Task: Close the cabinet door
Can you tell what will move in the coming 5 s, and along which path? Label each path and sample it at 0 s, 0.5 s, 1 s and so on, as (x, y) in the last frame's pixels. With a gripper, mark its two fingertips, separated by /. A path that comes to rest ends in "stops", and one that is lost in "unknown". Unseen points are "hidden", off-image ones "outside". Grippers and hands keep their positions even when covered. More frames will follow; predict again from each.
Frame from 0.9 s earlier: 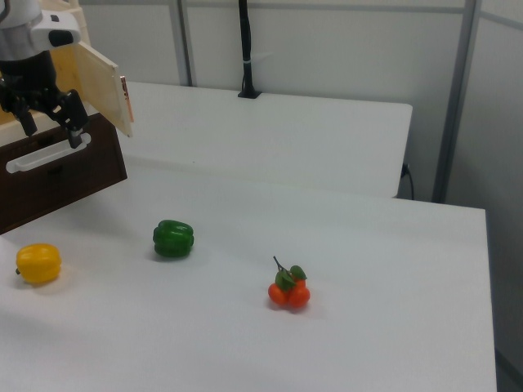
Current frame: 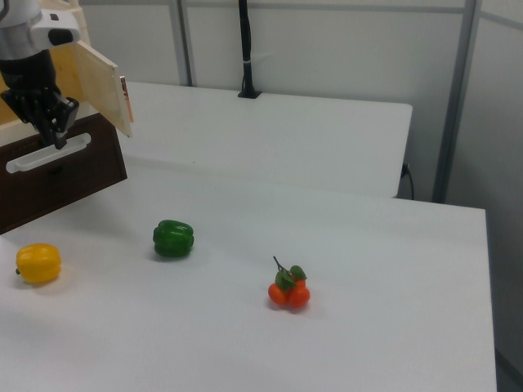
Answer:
cream cabinet door: (103, 85) (103, 85) (103, 85) (103, 85) (103, 85) (103, 85) (101, 85) (93, 86) (83, 86) (67, 86) (51, 85)
gripper: (63, 147)/(53, 144) (61, 140)/(61, 140) (85, 112)/(84, 112) (125, 80)/(125, 80) (154, 80)/(154, 80) (165, 89)/(165, 88) (164, 90)/(164, 89) (154, 90)/(153, 90) (125, 107)/(124, 107) (94, 119)/(94, 119) (61, 119)/(61, 119)

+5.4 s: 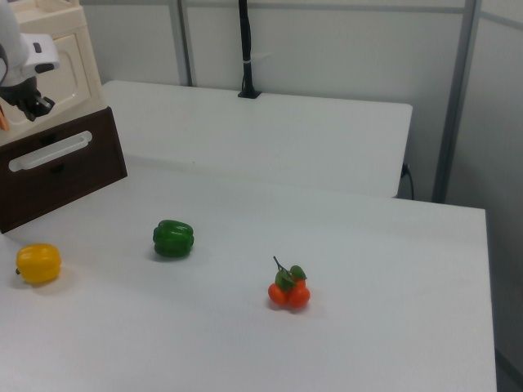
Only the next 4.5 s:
gripper: (35, 118)/(35, 118) (11, 116)/(11, 115) (4, 117)/(4, 117) outside (0, 117)/outside (5, 149)/outside (12, 163)/outside (6, 171)/outside (63, 153)/(22, 144) (82, 149)/(39, 141)

